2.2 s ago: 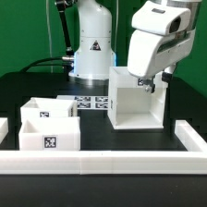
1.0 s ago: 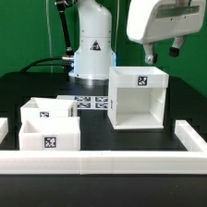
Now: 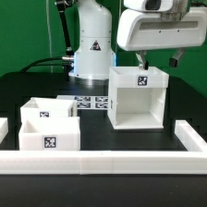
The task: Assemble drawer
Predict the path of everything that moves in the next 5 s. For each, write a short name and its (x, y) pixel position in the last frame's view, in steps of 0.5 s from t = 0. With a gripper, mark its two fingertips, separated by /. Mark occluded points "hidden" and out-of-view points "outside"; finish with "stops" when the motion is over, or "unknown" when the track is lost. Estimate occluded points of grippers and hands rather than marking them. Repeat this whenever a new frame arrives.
white drawer cabinet housing: (137, 98) (137, 98) (137, 98) (137, 99) (136, 100) (133, 102) (128, 109) (136, 117) (138, 117) (137, 115) (137, 112)
gripper: (147, 69)/(171, 66) (145, 72)/(170, 70) (147, 80)/(167, 77) (155, 79)/(158, 79) (156, 79)/(158, 79) (154, 80)/(155, 80) (150, 88)/(152, 88) (161, 95)/(163, 95) (164, 95)/(166, 95) (166, 96)/(168, 96) (165, 96)/(167, 96)

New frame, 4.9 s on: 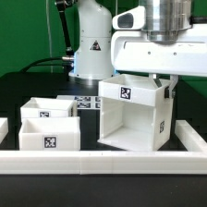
white drawer cabinet housing: (136, 113) (144, 111) (153, 109) (159, 114) (165, 122) stops
gripper: (164, 96)/(166, 96) (169, 96)/(171, 96) (166, 96)/(167, 96) (171, 101)/(172, 101) (178, 108)/(179, 109) (179, 108)/(180, 109) (173, 104)/(189, 113) (163, 70)/(191, 73) (158, 63)/(192, 65) (126, 67)/(162, 68) (78, 76)/(116, 76)

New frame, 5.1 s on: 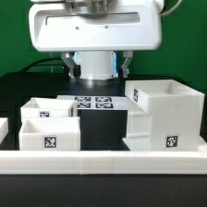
white drawer with knob: (50, 136) (50, 136) (50, 136) (50, 136) (50, 136) (50, 136) (49, 136) (48, 136) (49, 133) (53, 129) (59, 130)
gripper: (81, 76)/(119, 76) (80, 90)/(117, 88) (57, 113)/(93, 112) (53, 119)/(89, 118) (52, 130)/(87, 129) (57, 138)/(90, 136) (66, 137)/(81, 137) (72, 137)/(74, 137) (74, 133)/(76, 133) (72, 129)/(74, 129) (73, 126)/(75, 125)

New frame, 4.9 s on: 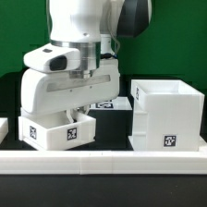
white drawer with knob: (57, 129) (66, 131) (75, 132) (85, 134) (99, 137) (105, 139) (107, 138) (111, 136) (112, 135) (110, 137) (110, 138)
gripper: (74, 127)/(75, 126) (71, 126)/(72, 125) (72, 127)/(72, 126) (69, 129)/(69, 128) (95, 132)/(95, 131) (95, 135)/(95, 134) (95, 135)/(95, 134) (100, 134)/(100, 134) (102, 134)/(102, 133) (98, 133)/(98, 132) (101, 133)/(101, 133)

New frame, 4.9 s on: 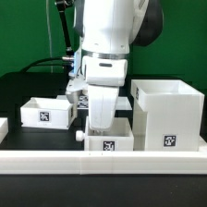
white drawer cabinet housing: (167, 120) (169, 120) (169, 120) (169, 121) (170, 121) (171, 122) stops
white drawer with knob: (108, 138) (119, 137) (118, 138) (121, 137) (124, 137) (125, 138) stops
gripper: (98, 133)/(98, 133) (105, 133)/(105, 132) (105, 133)/(104, 132) (103, 133)/(103, 132) (109, 133)/(109, 132) (113, 133)/(113, 133) (114, 134)/(114, 133) (113, 130)/(112, 121) (97, 109)/(98, 98) (77, 110)/(79, 99) (77, 133)/(76, 118)

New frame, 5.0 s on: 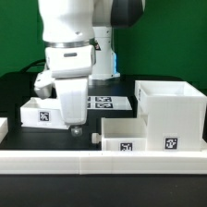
white drawer with knob: (125, 139) (125, 139) (127, 139) (143, 139) (150, 139) (157, 139) (157, 139) (158, 139) (161, 139) stops
gripper: (77, 133)/(76, 118) (96, 139)/(94, 124) (97, 139)/(97, 124) (115, 147)/(111, 130) (118, 147)/(114, 130) (130, 147)/(122, 129) (119, 148)/(113, 130) (112, 144)/(107, 127) (120, 144)/(115, 127) (118, 142)/(113, 124) (80, 127)/(79, 112)

